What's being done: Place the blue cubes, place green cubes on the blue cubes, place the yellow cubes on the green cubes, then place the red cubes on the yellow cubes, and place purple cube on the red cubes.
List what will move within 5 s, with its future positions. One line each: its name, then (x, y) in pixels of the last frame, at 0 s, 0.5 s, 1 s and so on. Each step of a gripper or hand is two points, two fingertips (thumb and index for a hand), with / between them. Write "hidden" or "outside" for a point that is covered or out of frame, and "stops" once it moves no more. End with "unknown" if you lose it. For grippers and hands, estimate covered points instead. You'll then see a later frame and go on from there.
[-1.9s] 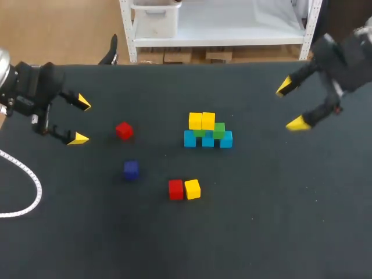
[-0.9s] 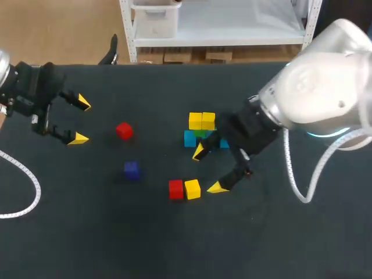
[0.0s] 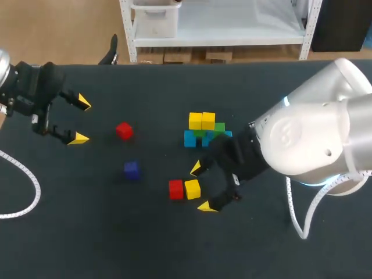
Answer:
yellow cube: (192, 189) (192, 189) (192, 189) (192, 189) (199, 176) (229, 160) (262, 139) (260, 126) (243, 117) (235, 117) (226, 117)
robot's right gripper: (200, 208)/(194, 175) (201, 206)/(195, 174) (199, 202)/(193, 172) (195, 193)/(192, 180) (195, 184)/(193, 173) (230, 162)/(228, 152) (270, 146)/(270, 136) (267, 122)/(267, 113) (245, 121)/(246, 110) (234, 120)/(235, 110) (228, 121)/(228, 111)

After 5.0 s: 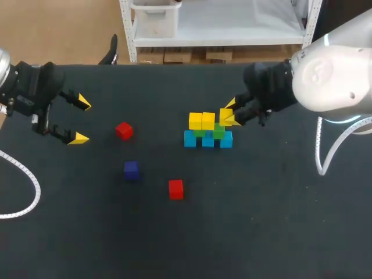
robot's right gripper: (228, 121)/(228, 111) (227, 122)/(227, 112) (225, 123)/(225, 114) (225, 124)/(225, 114) (225, 124)/(225, 115) stops

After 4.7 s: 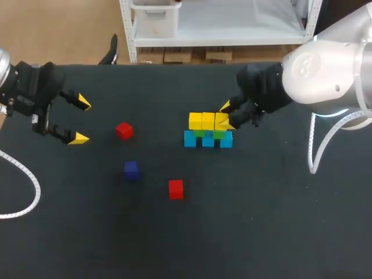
robot's right gripper: (223, 125)/(223, 113) (227, 127)/(229, 100) (241, 125)/(242, 113) (239, 122)/(239, 122) (233, 122)/(233, 121) (231, 120)/(231, 120) (232, 120)/(232, 120) (247, 122)/(247, 120) (263, 140)/(263, 117) (275, 148)/(274, 119) (287, 149)/(283, 121)

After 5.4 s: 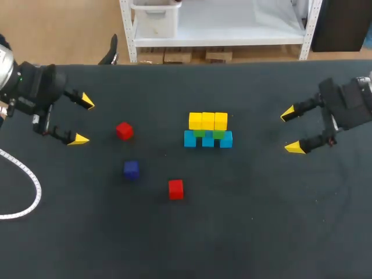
red cube: (124, 131) (124, 131) (124, 131) (124, 131) (124, 131) (125, 131) (125, 128) (126, 113) (142, 101) (173, 104) (183, 104)
robot's left gripper: (90, 107)/(86, 139) (114, 106)/(97, 136) (130, 112)/(103, 134) (134, 118)/(107, 136) (135, 120)/(108, 137) (134, 121)/(114, 135) (128, 127)/(119, 133) (127, 108)/(121, 116) (140, 96)/(139, 105) (170, 98)/(169, 108) (190, 101)/(189, 111)

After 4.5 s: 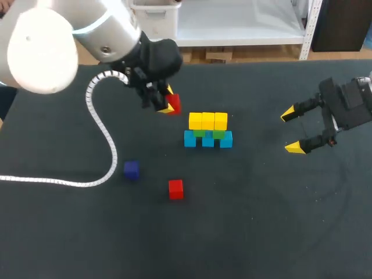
red cube: (173, 104) (183, 104) (194, 105) (205, 105) (204, 107) (203, 109) stops
robot's left gripper: (170, 98)/(169, 108) (190, 101)/(189, 111) (202, 101)/(200, 111) (203, 99)/(202, 109) (203, 101)/(202, 110) (201, 102)/(200, 112) (200, 104)/(200, 114) stops

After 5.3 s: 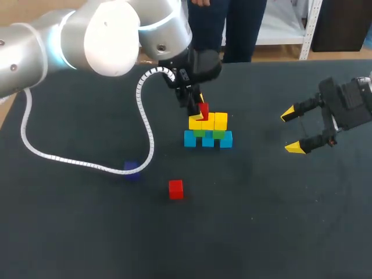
human hand on the left: (210, 0)/(208, 5) (212, 2)/(209, 11) (208, 8)/(205, 17) stops
robot's left gripper: (200, 104)/(199, 116) (200, 86)/(199, 112) (163, 76)/(161, 104) (121, 89)/(117, 119) (106, 94)/(103, 125) (110, 104)/(107, 135) stops
robot's right gripper: (287, 148)/(284, 119) (287, 148)/(284, 120) (287, 148)/(284, 119) (287, 148)/(284, 119) (287, 148)/(284, 119) (287, 148)/(284, 119) (287, 148)/(282, 118) (268, 177)/(265, 144) (235, 190)/(231, 156) (204, 200)/(201, 167) (184, 207)/(184, 175)

